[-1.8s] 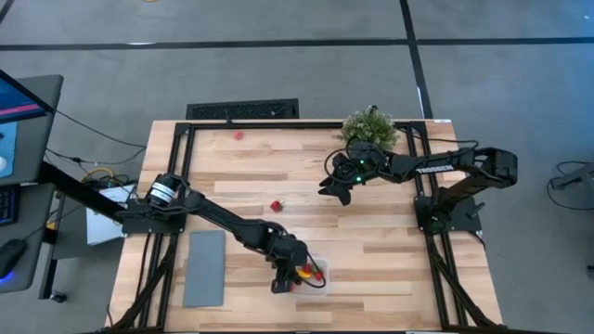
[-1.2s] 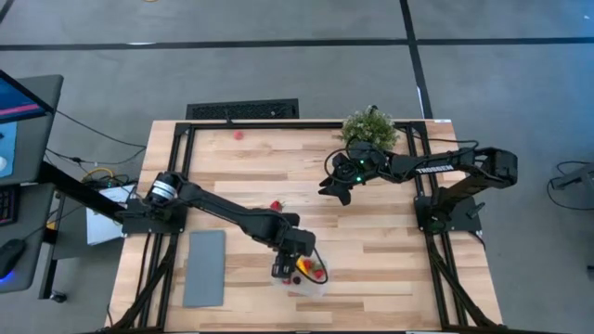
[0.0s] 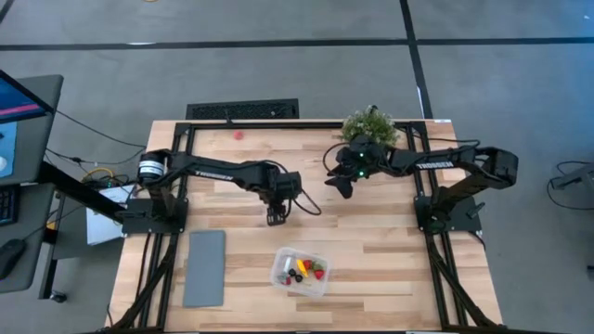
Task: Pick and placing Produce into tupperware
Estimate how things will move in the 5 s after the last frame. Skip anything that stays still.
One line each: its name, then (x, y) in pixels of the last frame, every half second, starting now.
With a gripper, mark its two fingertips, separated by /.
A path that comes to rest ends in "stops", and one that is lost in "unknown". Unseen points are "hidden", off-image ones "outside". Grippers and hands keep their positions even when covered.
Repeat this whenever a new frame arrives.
robot's left gripper: (280, 197)/(282, 209) (276, 191)/(277, 202) (275, 196)/(276, 207) (277, 195)/(279, 206) (279, 200)/(281, 210) (279, 203)/(280, 211) (277, 201)/(279, 208) (293, 196)/(293, 203) (304, 232)/(302, 241) (305, 250)/(303, 259) (298, 261)/(296, 269)

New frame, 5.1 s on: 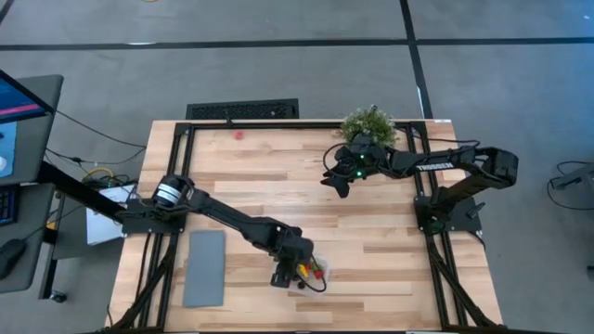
robot's left gripper: (298, 261)/(296, 270) (294, 260)/(292, 271) (297, 250)/(294, 265) (294, 186)/(294, 201) (252, 105)/(263, 114) (235, 105)/(248, 109) (232, 119)/(245, 122) (229, 130)/(242, 132) (235, 131)/(247, 131) (233, 132)/(245, 132) (236, 139)/(246, 139)

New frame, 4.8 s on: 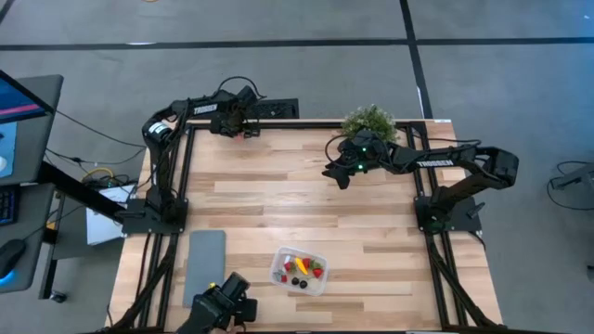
pink toy fruit: (239, 135) (239, 135) (239, 135) (239, 134) (242, 130) (246, 125) hidden (287, 161) (294, 226) hidden hidden
robot's left gripper: (235, 138)/(246, 139) (234, 137)/(245, 138) (235, 135)/(245, 136) (235, 135)/(245, 136) (238, 136)/(244, 136) (246, 129)/(251, 130) (267, 105)/(271, 106) (292, 159)/(292, 164) (299, 236)/(297, 244) (302, 261)/(300, 268) (296, 264)/(295, 271)
robot's right gripper: (322, 173)/(326, 167) (322, 173)/(326, 167) (322, 173)/(326, 167) (322, 173)/(326, 167) (322, 174)/(326, 167) (322, 174)/(326, 167) (322, 174)/(326, 167) (322, 174)/(325, 167) (319, 183)/(323, 177) (318, 196)/(321, 189) (317, 201)/(320, 193)

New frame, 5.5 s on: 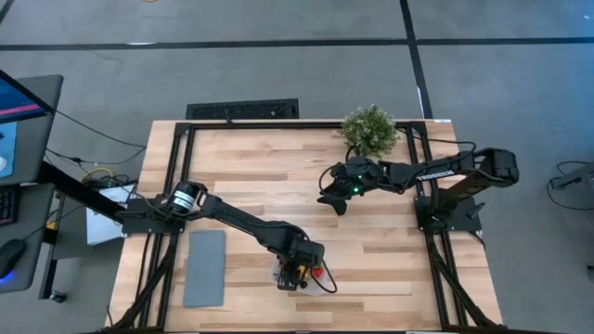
robot's left gripper: (298, 262)/(296, 273) (303, 245)/(300, 261) (296, 151)/(300, 169) (239, 95)/(251, 109) (223, 118)/(234, 127) (216, 137)/(227, 143) (216, 145)/(226, 150) (212, 143)/(223, 147) (205, 143)/(216, 146) (196, 140)/(208, 142) (194, 139)/(206, 141)
robot's right gripper: (317, 201)/(320, 193) (317, 201)/(320, 193) (324, 180)/(325, 172) (357, 169)/(357, 157) (359, 176)/(358, 164) (363, 182)/(362, 170) (362, 183)/(361, 172) (362, 183)/(361, 172) (369, 176)/(369, 165) (376, 176)/(377, 165) (374, 176)/(375, 165)

